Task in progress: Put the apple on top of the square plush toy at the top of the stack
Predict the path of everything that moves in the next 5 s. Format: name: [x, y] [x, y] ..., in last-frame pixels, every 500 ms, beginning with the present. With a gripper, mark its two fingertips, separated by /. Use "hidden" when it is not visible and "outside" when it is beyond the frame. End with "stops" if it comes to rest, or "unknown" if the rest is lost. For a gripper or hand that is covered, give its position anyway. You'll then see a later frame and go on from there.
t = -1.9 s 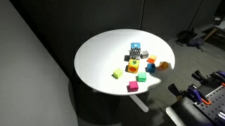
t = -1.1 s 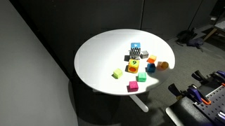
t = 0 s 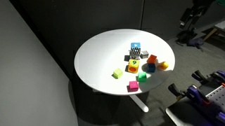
gripper: [193, 24]/[182, 29] [186, 31]/[175, 35] [178, 37]/[169, 42] [176, 40]/[167, 44] [177, 40]/[168, 45] [175, 48]/[167, 52] [171, 54]/[164, 59] [168, 57]/[162, 63] [168, 59]/[162, 65] [167, 60]/[162, 66] [166, 62]/[162, 67]

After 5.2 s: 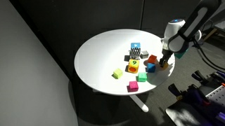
yellow-orange toy apple: [164, 65] [166, 63] [165, 58] [160, 54] [158, 53] [157, 53] [156, 52] [152, 47] [148, 42] [144, 39] [140, 39]
gripper: [166, 62]/[162, 66] [168, 61]/[164, 65] [166, 56]/[162, 60] [161, 52]/[156, 56] [159, 51]/[154, 55] [159, 51]/[154, 55] [158, 50]/[153, 54] [155, 44]/[150, 48] [150, 39]/[145, 43] [146, 36]/[141, 39] [142, 37]/[137, 41]

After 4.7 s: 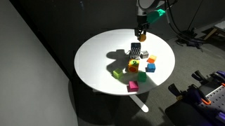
yellow-orange toy apple: [142, 38] [139, 40] [138, 41] [137, 42] stops
gripper: [144, 36]/[139, 39] [140, 38]/[136, 42] [139, 39]/[134, 43] [139, 40]/[134, 44] [140, 41]/[135, 45] [141, 40]/[134, 45] [140, 38]/[134, 44] [139, 36]/[132, 41] [142, 34]/[134, 39] [148, 33]/[140, 39] [155, 33]/[146, 38]

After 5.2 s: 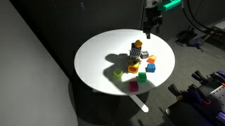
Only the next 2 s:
gripper: [157, 33]/[149, 38] [165, 32]/[156, 38] [173, 30]/[164, 36] [175, 26]/[166, 31] [175, 25]/[166, 30]

